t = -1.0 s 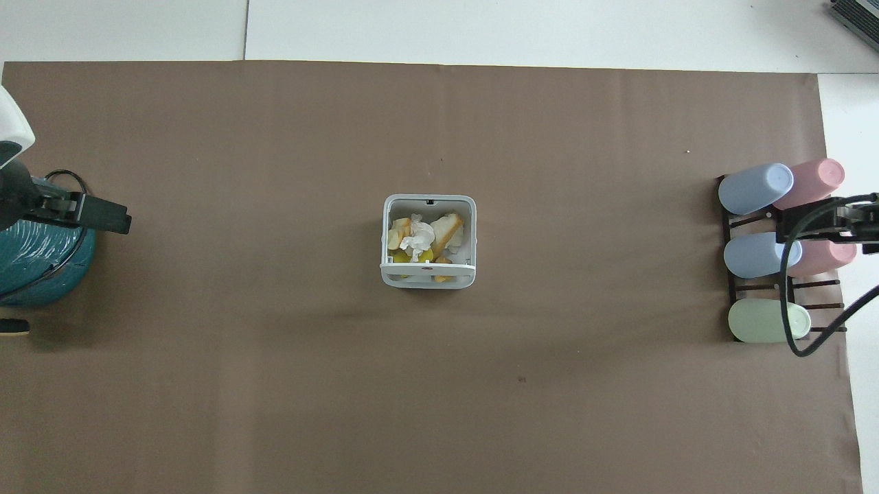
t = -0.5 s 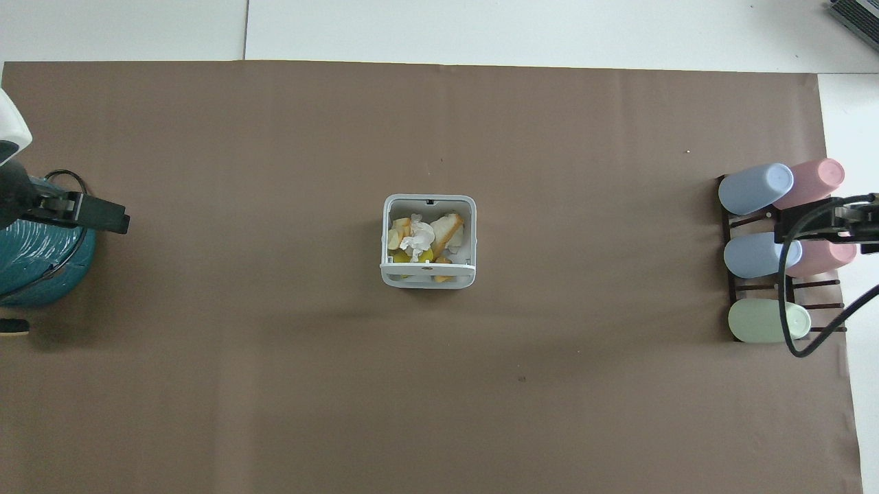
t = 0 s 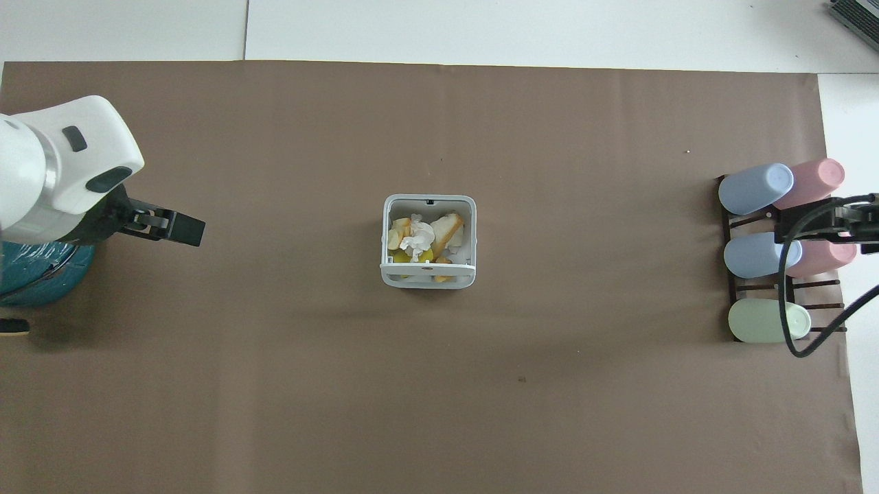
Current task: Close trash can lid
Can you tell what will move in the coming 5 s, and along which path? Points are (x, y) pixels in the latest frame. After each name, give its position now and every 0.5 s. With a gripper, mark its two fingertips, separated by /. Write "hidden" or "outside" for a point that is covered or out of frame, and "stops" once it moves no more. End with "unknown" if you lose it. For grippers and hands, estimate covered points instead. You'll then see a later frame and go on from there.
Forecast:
white trash can lid: (429, 272) (429, 272) (429, 272) (429, 271) (429, 264) (429, 250) (429, 242) stops
robot's left gripper: (195, 233)/(126, 218) (276, 264)/(270, 262) (364, 302)/(363, 301) (410, 276)/(409, 276) (423, 256)/(422, 256) (422, 230)/(421, 230) (423, 216)/(423, 215) (421, 210)/(421, 210) stops

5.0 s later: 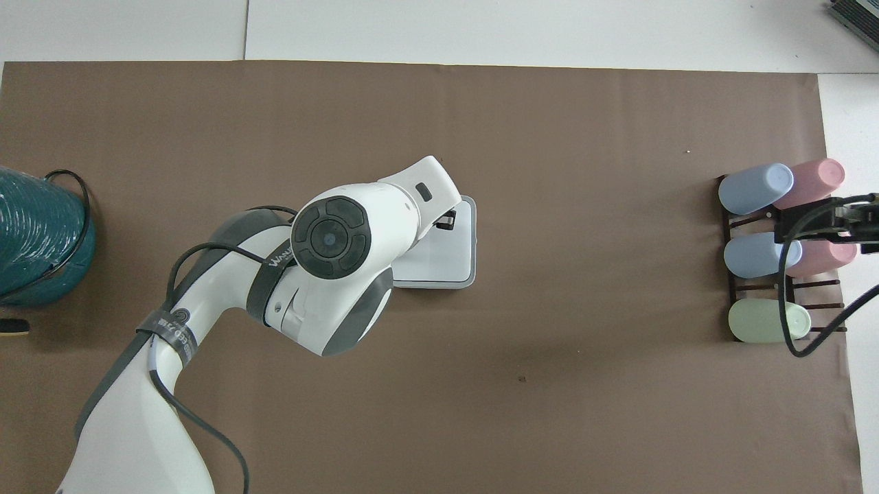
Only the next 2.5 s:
robot's left gripper: (424, 204)/(423, 204) (366, 208)/(362, 208) (279, 199)/(234, 196) (185, 208)/(115, 205) (115, 208)/(35, 204) (100, 223)/(18, 220)

